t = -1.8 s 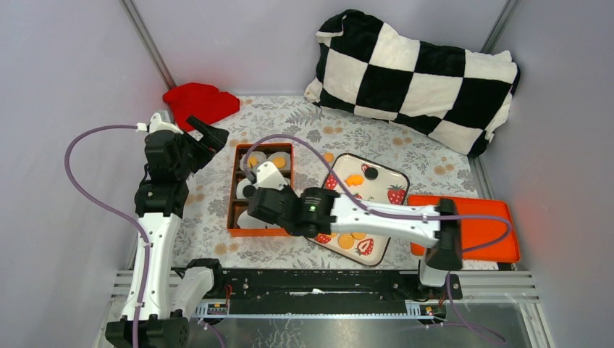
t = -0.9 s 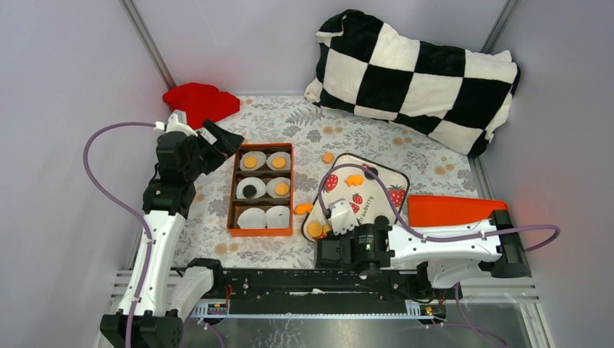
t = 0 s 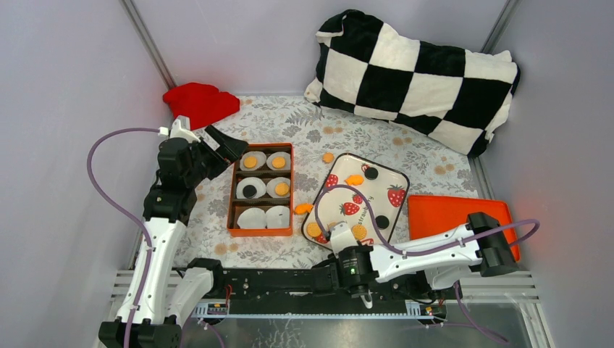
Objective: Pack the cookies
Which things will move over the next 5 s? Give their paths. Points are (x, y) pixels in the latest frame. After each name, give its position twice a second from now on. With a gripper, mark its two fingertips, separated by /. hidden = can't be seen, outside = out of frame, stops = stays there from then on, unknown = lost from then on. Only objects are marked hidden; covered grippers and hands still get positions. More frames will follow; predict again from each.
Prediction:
metal tongs: (352, 266) (351, 264) (320, 248) (278, 239) (256, 244) (256, 243) hidden hidden hidden hidden hidden
round orange cookie: hidden (341, 228) (308, 211) (268, 202) (251, 211) hidden (248, 219) stops
robot's left gripper: (230, 157)/(247, 143) (231, 160)/(248, 145) (230, 153)/(248, 137) (216, 143)/(233, 125) (212, 145)/(229, 127) (212, 145)/(229, 127) (213, 145)/(231, 128) (220, 145)/(237, 129) (223, 147)/(240, 131) (227, 152)/(243, 137) (229, 154)/(245, 138)
robot's right gripper: (353, 278)/(365, 272) (353, 275)/(364, 269) (332, 254)/(341, 249) (280, 240)/(288, 233) (267, 241)/(273, 233) (267, 247)/(276, 236) (283, 235)/(292, 227) (341, 264)/(352, 258) (356, 279)/(367, 275) (357, 286)/(369, 281) (332, 273)/(343, 268)

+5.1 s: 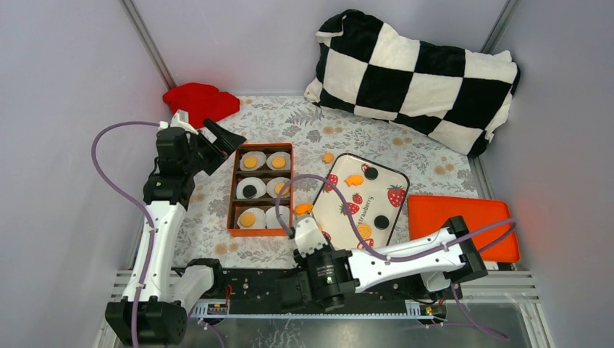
metal tongs: hidden (280, 244) (282, 245) (290, 246) (310, 215) hidden (326, 151) stops
robot's left gripper: (229, 154)/(245, 138) (226, 151)/(242, 135) (225, 151)/(242, 135) (224, 150)/(242, 135) (224, 147)/(242, 132) (234, 146)/(252, 132) (236, 150)/(254, 135) (239, 153)/(256, 138) (242, 152)/(260, 139) (266, 152)/(287, 143) (280, 155)/(300, 147)
robot's right gripper: (319, 264)/(329, 258) (294, 243)/(303, 236) (295, 254)/(305, 246) (304, 249)/(306, 247) (332, 222)/(337, 220) (372, 177)/(376, 177) (336, 154)/(340, 153) (321, 165)/(330, 163) (335, 165)/(350, 162) (390, 210)/(406, 211) (402, 219)/(418, 224)

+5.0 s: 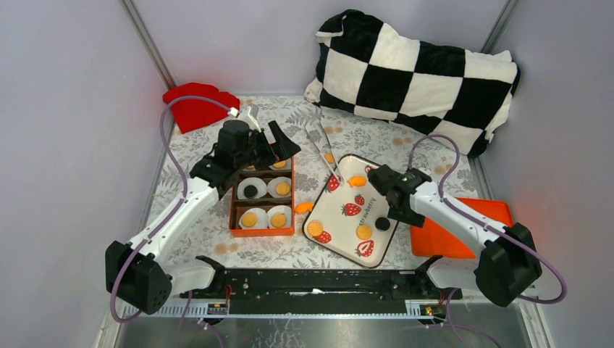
orange box lid: (463, 228) (463, 228) (458, 222) (444, 182) (440, 171) (438, 173) (432, 179) (409, 172) (384, 180) (365, 179) (363, 176)
metal tongs: (325, 152) (325, 152) (324, 152) (312, 150) (309, 149) (308, 149) (302, 151) stops
round orange cookie: (364, 232) (364, 232) (364, 229) (366, 220) (366, 217) (366, 218) (362, 218) (362, 218) (362, 218) (362, 218) hidden
round black cookie: (382, 224) (382, 224) (382, 220) (380, 207) (379, 204) (378, 204) (373, 204) (373, 204) hidden (373, 204) hidden
round black cookie: (373, 174) (373, 174) (370, 172) (356, 164) (352, 162) (350, 163) (343, 163) (343, 163) hidden hidden hidden
orange fish-shaped cookie: (357, 181) (357, 181) (354, 179) (343, 174) (340, 173) (338, 174) (332, 176) (332, 176) (332, 176) hidden hidden
small orange swirl cookie: (329, 158) (329, 158) (327, 158) (313, 155) (309, 155) (308, 155) (302, 156) hidden hidden hidden hidden
robot's left gripper: (280, 155)/(300, 147) (284, 155)/(304, 147) (284, 154)/(304, 147) (281, 153)/(301, 145) (281, 151)/(301, 143) (282, 151)/(303, 143) (290, 152)/(310, 144) (308, 150)/(325, 144) (330, 158)/(340, 149) (335, 165)/(344, 156) (340, 167)/(340, 167)
robot's right gripper: (403, 218)/(419, 223) (428, 210)/(433, 212) (414, 193)/(419, 195) (395, 154)/(401, 156) (392, 151)/(400, 153) (386, 154)/(392, 155) (390, 155)/(390, 155) (365, 141)/(365, 141) (339, 174)/(339, 174) (322, 180)/(322, 180) (319, 188)/(322, 186)

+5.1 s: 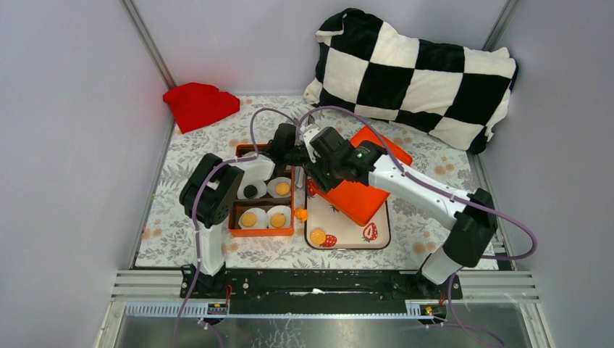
orange compartment box: (263, 189) (263, 189) (263, 189) (263, 189) (263, 189) (263, 189) (263, 189) (268, 189) (286, 183) (309, 169) (316, 163)
orange box lid: (364, 176) (361, 158) (350, 147) (349, 150) (346, 153) (357, 145) (339, 125) (334, 142) (344, 137) (356, 132) (360, 134)
strawberry print tray: (347, 201) (347, 201) (347, 201) (347, 201) (347, 201) (347, 201) (347, 201) (351, 200) (373, 194) (404, 182) (411, 180)
metal tongs: (302, 151) (302, 151) (302, 151) (302, 151) (302, 151) (302, 151) (302, 151) (303, 151) (312, 146) (327, 135) (332, 130)
round orange cookie: (248, 219) (248, 219) (248, 219) (248, 219) (248, 219) (248, 219) (248, 219) (255, 220) (285, 213) (327, 195) (339, 185)
round orange cookie: (278, 220) (278, 220) (278, 220) (278, 220) (278, 220) (278, 220) (278, 220) (285, 218) (312, 203) (344, 176) (351, 164)
round orange cookie: hidden hidden (250, 162) (250, 162) (250, 162) (250, 162) (250, 162) (252, 163) (261, 164) (277, 164) (281, 162)
round orange cookie: hidden (279, 162) (279, 162) (279, 162) (279, 162) (279, 162) (279, 162) (281, 161) (287, 155) (294, 146) (296, 143)
round orange cookie: (282, 189) (282, 189) (282, 189) (282, 189) (282, 189) (282, 189) (282, 189) (286, 187) (302, 176) (319, 162) hidden
round orange cookie: (318, 236) (318, 236) (318, 236) (318, 236) (318, 236) (318, 236) (318, 236) (322, 235) (346, 228) (379, 214) (384, 211)
orange fish-shaped cookie: (300, 213) (300, 213) hidden hidden hidden hidden (300, 213) (305, 212) (314, 209) hidden hidden
robot's left gripper: (337, 171)/(338, 170) (337, 153)/(339, 152) (325, 156)/(327, 155) (324, 163)/(325, 162) (318, 163)/(328, 158) (281, 97)/(281, 97) (217, 178)/(217, 178) (213, 212)/(213, 212) (256, 235)/(256, 235) (326, 209)/(326, 209) (322, 165)/(322, 165)
robot's right gripper: (319, 186)/(329, 178) (327, 202)/(339, 190) (346, 192)/(357, 184) (341, 189)/(351, 182) (346, 179)/(348, 178) (357, 175)/(359, 174) (344, 153)/(347, 152) (341, 167)/(343, 166) (351, 159)/(353, 158) (366, 157)/(369, 157) (362, 160)/(365, 159)

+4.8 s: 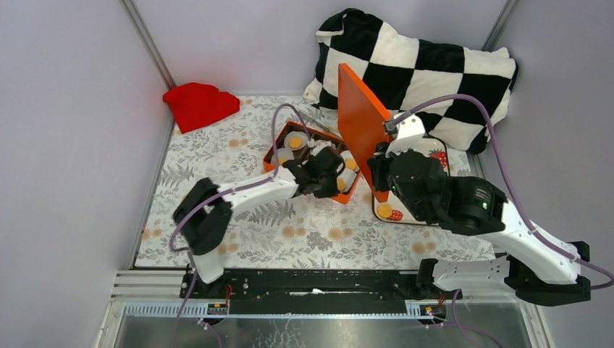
orange compartment box: (316, 162) (316, 164) (312, 168) (303, 178) (303, 178) (303, 178) (309, 175) (314, 174) (325, 173) (342, 173) (352, 172)
orange box lid: (365, 132) (351, 138) (342, 142) (340, 143) (307, 151) (298, 160) (304, 161) (312, 159) (325, 165) (341, 162) (337, 151)
strawberry print tray: (411, 180) (411, 180) (412, 180) (412, 180) (412, 180) (412, 180) (412, 180) (412, 180) (416, 182) (439, 189) (449, 192)
round orange cookie: (339, 185) (339, 185) (338, 187) (335, 194) (335, 194) (335, 194) (339, 193) (342, 192) hidden (369, 196) (373, 198)
round orange cookie: (351, 164) hidden hidden hidden hidden hidden hidden hidden hidden hidden (388, 179)
round orange cookie: (281, 162) hidden hidden (272, 186) (272, 186) hidden hidden hidden hidden hidden hidden
round orange cookie: hidden hidden (319, 154) (309, 163) hidden hidden hidden hidden hidden hidden hidden
round black cookie: hidden hidden (309, 178) (305, 190) (305, 190) hidden hidden hidden hidden hidden (347, 185)
round orange cookie: (384, 211) (384, 211) (384, 211) (384, 211) (384, 211) (384, 211) (384, 211) (384, 211) (387, 211) (422, 225) (436, 230)
orange fish-shaped cookie: hidden hidden (395, 157) hidden hidden hidden hidden hidden hidden (418, 169) hidden
robot's left gripper: (335, 191)/(335, 191) (288, 158)/(288, 158) (278, 177)/(278, 177) (277, 162)/(277, 162) (264, 136)/(264, 136) (258, 150)/(258, 150) (260, 156)/(260, 156) (283, 164)/(283, 164) (294, 164)/(294, 164) (302, 159)/(302, 159) (301, 164)/(301, 164)
robot's right gripper: (369, 159)/(372, 158) (349, 164)/(352, 163) (353, 165)/(356, 164) (347, 167)/(350, 166) (319, 160)/(321, 161) (311, 163)/(312, 164) (328, 167)/(329, 168) (333, 166)/(334, 167) (338, 169)/(354, 179) (352, 165)/(374, 177) (352, 157)/(354, 158)

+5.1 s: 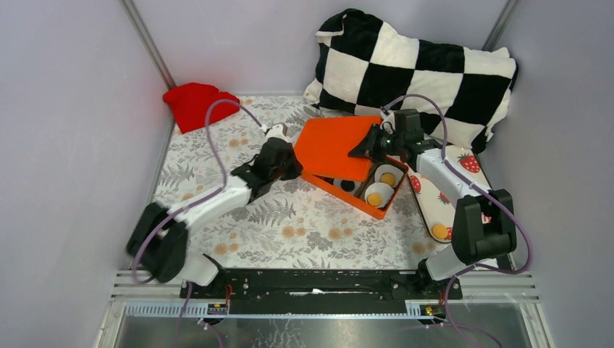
orange compartment box: (354, 171) (355, 169) (354, 168) (344, 164) (313, 166) (285, 172) stops
orange box lid: (336, 148) (351, 92) (383, 75) (379, 120) (367, 128) (350, 137) (324, 128) (291, 142) (279, 152) (284, 159) (287, 167)
round orange cookie: (374, 199) (369, 194) (368, 193) (358, 190) (337, 189) (312, 191) (311, 191) (311, 191) (311, 191) (311, 191) hidden
round orange cookie: (388, 179) (387, 178) (385, 177) (375, 172) (349, 168) (321, 168) (319, 168) hidden (319, 168) hidden hidden
round orange cookie: hidden (320, 158) hidden (310, 157) (281, 167) (253, 176) (250, 178) (250, 178) (250, 178) hidden hidden
round orange cookie: hidden (340, 141) hidden (327, 139) (295, 146) (264, 154) (261, 156) (261, 156) hidden hidden hidden
round orange cookie: hidden (364, 156) (362, 155) (351, 153) (321, 154) (292, 158) (290, 159) hidden hidden hidden hidden
round black cookie: (347, 185) (346, 176) (345, 175) (334, 173) (309, 177) (283, 183) (281, 185) (281, 185) (281, 185) hidden hidden
robot's left gripper: (302, 166)/(302, 166) (307, 182)/(307, 182) (333, 150)/(333, 150) (298, 144)/(298, 144) (262, 164)/(262, 164) (234, 178)/(234, 178) (244, 132)/(244, 132) (246, 152)/(246, 152) (246, 160)/(246, 160) (247, 162)/(247, 162) (255, 170)/(255, 170)
robot's right gripper: (350, 154)/(352, 155) (356, 97)/(358, 98) (388, 102)/(389, 102) (386, 137)/(387, 137) (372, 143)/(373, 144) (361, 149)/(362, 150) (345, 136)/(345, 136) (305, 148)/(305, 150) (296, 159)/(297, 160) (300, 165)/(300, 166) (303, 171)/(308, 176)

